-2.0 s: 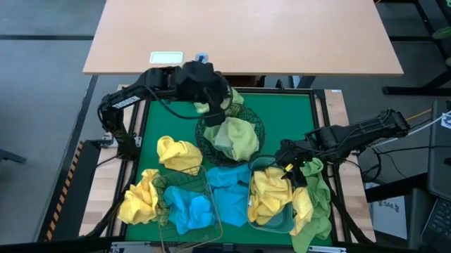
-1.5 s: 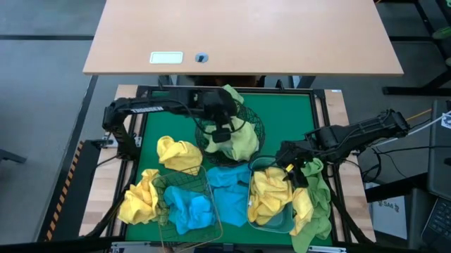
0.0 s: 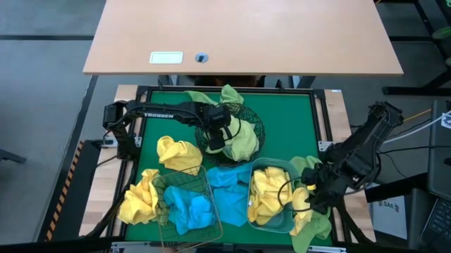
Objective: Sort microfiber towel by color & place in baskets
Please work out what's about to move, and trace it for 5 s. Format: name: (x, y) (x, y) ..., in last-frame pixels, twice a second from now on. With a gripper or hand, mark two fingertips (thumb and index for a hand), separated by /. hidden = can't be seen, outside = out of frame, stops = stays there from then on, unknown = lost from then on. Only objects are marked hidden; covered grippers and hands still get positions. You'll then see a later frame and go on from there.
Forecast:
yellow towel: (302, 209) (302, 209) (301, 210) (301, 210) (300, 205) (290, 185) (279, 192) (274, 205) (268, 212) stops
robot's left gripper: (220, 128)/(222, 134) (221, 130)/(222, 136) (221, 130)/(222, 136) (222, 129)/(223, 136) (224, 128)/(226, 134) (230, 123)/(231, 130) (232, 119)/(234, 125) (219, 119)/(220, 127) (204, 126)/(205, 133) (202, 132)/(202, 139) (193, 140)/(193, 147)
robot's right gripper: (305, 202)/(307, 189) (302, 203)/(305, 191) (299, 205)/(302, 193) (301, 199)/(301, 198) (303, 190)/(303, 190) (299, 179)/(299, 179) (291, 189)/(291, 189) (284, 211)/(284, 210) (279, 214)/(279, 214) (280, 210)/(280, 210) (280, 210)/(279, 208)

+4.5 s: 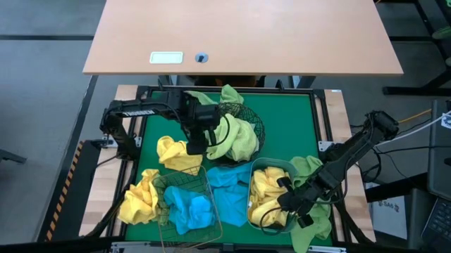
yellow towel: (180, 155) (180, 155) (180, 155) (178, 153) (179, 153) (180, 153) (192, 146) (235, 138) (248, 148) (266, 161) (279, 172)
robot's left gripper: (202, 132)/(202, 139) (193, 140)/(193, 147) (187, 148)/(187, 154) (187, 147)/(187, 153) (186, 150)/(186, 150) (187, 144)/(187, 144) (199, 130)/(199, 130) (230, 125)/(230, 125) (247, 134)/(247, 134) (270, 163)/(270, 163) (277, 180)/(277, 180)
robot's right gripper: (280, 210)/(280, 210) (280, 210)/(279, 208) (281, 212)/(277, 204) (281, 212)/(277, 204) (281, 214)/(277, 206) (281, 218)/(277, 209) (282, 213)/(278, 204) (284, 198)/(281, 189) (288, 185)/(286, 175) (295, 171)/(293, 160) (297, 166)/(296, 156)

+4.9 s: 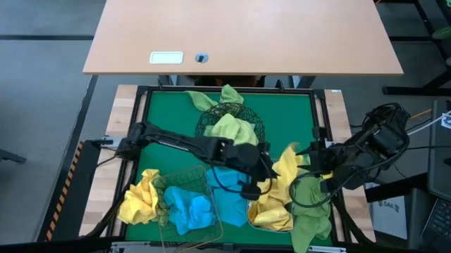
yellow towel: (280, 171) (277, 174) (274, 177) (273, 179) (271, 180) stops
robot's left gripper: (278, 178)/(278, 178) (266, 181)/(266, 181) (257, 183)/(257, 183) (262, 175)/(262, 176) (259, 172)/(258, 178) (258, 168)/(257, 176) (256, 170)/(254, 177) (241, 140)/(239, 148) (241, 122)/(240, 128) (241, 114)/(240, 121) (241, 115)/(240, 121)
robot's right gripper: (297, 166)/(296, 156) (297, 166)/(297, 156) (298, 165)/(297, 155) (293, 161)/(294, 152) (293, 152)/(295, 144) (287, 169)/(288, 161) (288, 152)/(291, 144) (281, 169)/(283, 161) (283, 180)/(283, 173) (290, 176)/(290, 168) (305, 174)/(306, 167)

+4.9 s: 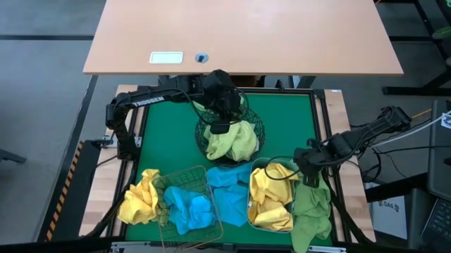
green towel: (310, 177) (310, 177) (310, 177) (310, 176) (296, 153) (276, 134) (254, 129) (238, 131) (234, 137) stops
robot's left gripper: (241, 115)/(240, 121) (241, 115)/(240, 121) (241, 114)/(241, 121) (229, 110)/(227, 116) (219, 127)/(216, 131) (215, 109)/(214, 114) (212, 97)/(212, 103) (207, 91)/(208, 96) (203, 86)/(205, 92) (198, 85)/(201, 93) (191, 85)/(197, 89)
robot's right gripper: (301, 172)/(302, 164) (311, 174)/(312, 167) (309, 172)/(310, 168) (313, 169)/(313, 169) (305, 146)/(305, 146) (291, 124)/(291, 124) (268, 110)/(268, 109) (242, 121)/(242, 121) (239, 130)/(239, 130) (238, 135)/(239, 130) (238, 135)/(239, 129)

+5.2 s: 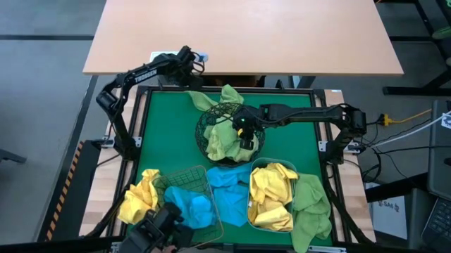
human hand: (175, 248)/(160, 245) (162, 251)/(149, 245) (159, 252)/(147, 245) (174, 249)/(158, 244) (185, 245)/(166, 242) (190, 242)/(171, 239) (194, 239)/(177, 236) (198, 235)/(179, 233) (200, 232)/(182, 230) (201, 232)/(182, 229) (197, 236)/(179, 232)
robot's left gripper: (188, 86)/(195, 88) (186, 90)/(192, 91) (188, 91)/(194, 92) (188, 92)/(194, 89) (205, 89)/(211, 85) (207, 88)/(213, 85) (201, 94)/(207, 91) (209, 90)/(215, 86) (211, 84)/(217, 81) (206, 90)/(212, 87) (201, 95)/(207, 93)

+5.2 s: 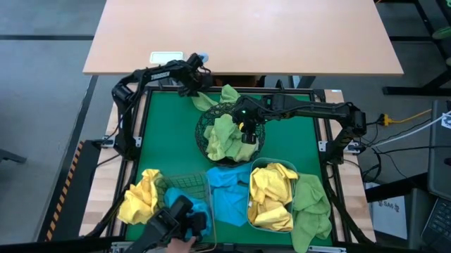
pale green towel: (217, 99) (218, 99) (218, 99) (218, 99) (219, 99) (219, 99) (220, 99) (221, 99) (222, 97) (225, 96) (228, 96)
rectangular wire basket: (184, 214) (183, 216) (183, 217) (182, 218) (182, 219) (183, 220) (184, 220) (185, 218) (188, 207) (188, 204) (188, 204)
blue towel: (187, 213) (186, 215) (186, 216) (185, 218) (185, 219) (185, 219) (186, 219) (187, 216) (189, 205) (190, 202) (190, 202)
olive green towel: (163, 199) (163, 199) (163, 199) (163, 199) (163, 199) (163, 199) (163, 199) (164, 196) (165, 189) stops
human hand: (195, 238)/(178, 233) (195, 240)/(177, 235) (193, 243)/(175, 238) (191, 247)/(174, 241) (190, 249)/(173, 243) (191, 249)/(173, 243) (191, 248)/(174, 242) (191, 244)/(175, 239) (193, 232)/(177, 227) stops
robot's left gripper: (201, 97)/(207, 94) (200, 98)/(207, 97) (201, 101)/(208, 98) (197, 104)/(203, 102) (197, 106)/(204, 105) (199, 107)/(206, 105) (202, 107)/(206, 106) (206, 102)/(206, 102) (210, 88)/(210, 88) (212, 86)/(212, 86) (212, 76)/(212, 76)
robot's right gripper: (239, 127)/(240, 121) (239, 127)/(240, 121) (239, 127)/(240, 121) (239, 127)/(240, 121) (239, 127)/(240, 121) (239, 127)/(240, 121) (239, 127)/(239, 121) (239, 126)/(240, 119) (242, 119)/(243, 112) (257, 106)/(258, 99) (261, 110)/(262, 104)

